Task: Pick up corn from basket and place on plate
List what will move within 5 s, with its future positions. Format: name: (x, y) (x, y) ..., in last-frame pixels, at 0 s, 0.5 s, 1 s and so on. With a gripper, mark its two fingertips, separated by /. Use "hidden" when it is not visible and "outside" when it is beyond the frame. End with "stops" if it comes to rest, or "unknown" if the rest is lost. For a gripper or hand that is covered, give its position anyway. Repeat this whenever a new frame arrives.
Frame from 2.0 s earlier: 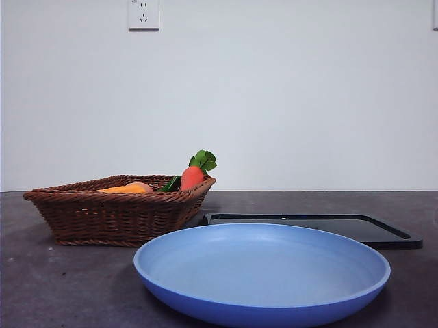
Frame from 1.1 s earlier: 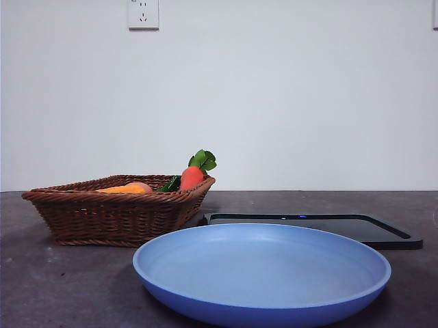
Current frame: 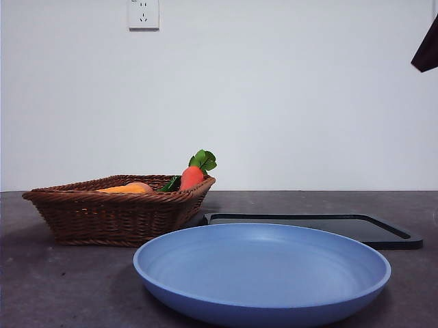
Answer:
blue plate: (262, 275) (262, 275) (262, 275) (263, 275) (290, 230) (319, 143) (328, 122) (328, 122) (323, 135) (300, 178) (291, 185)
orange corn cob: (116, 196) (116, 196) (116, 196) (116, 196) (116, 196) (116, 196) (116, 196) (117, 196) (131, 165) (192, 99) (252, 160)
left gripper: outside (0, 74)/(17, 40) (0, 74)/(17, 40) (0, 74)/(17, 40) (17, 84)/(49, 52) (72, 134)/(111, 121) (96, 188)/(134, 187) (95, 204)/(132, 204) (118, 171)/(142, 173) (185, 103)/(217, 104) (242, 154)/(277, 152)
right gripper: (416, 68)/(437, 92) (394, 85)/(422, 110) (342, 212)/(373, 229) (343, 248)/(360, 255) (364, 207)/(377, 211) (392, 127)/(404, 132) (403, 109)/(415, 115) (403, 110)/(416, 115) (397, 124)/(409, 129) (373, 169)/(383, 173) (364, 178)/(374, 181)

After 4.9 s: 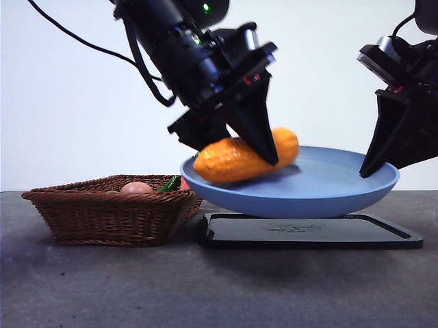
blue plate: (290, 182) (293, 191) (301, 184) (300, 207) (299, 217) stops
orange corn cob: (246, 156) (267, 172) (305, 177) (309, 203) (304, 210) stops
left gripper: (241, 160)/(275, 163) (245, 138)/(282, 125) (233, 67)/(269, 38) (219, 13)/(254, 3) (217, 5)/(252, 0) (217, 6)/(252, 0) (213, 10)/(248, 0) outside (210, 1)/(245, 0) outside outside
right gripper: (363, 176)/(373, 179) (366, 183)/(375, 187) (370, 178)/(378, 181) (362, 200)/(370, 203) (350, 204)/(371, 216) (379, 118)/(406, 131) (397, 24)/(423, 46) (428, 68)/(436, 92) (433, 76)/(437, 100) stops

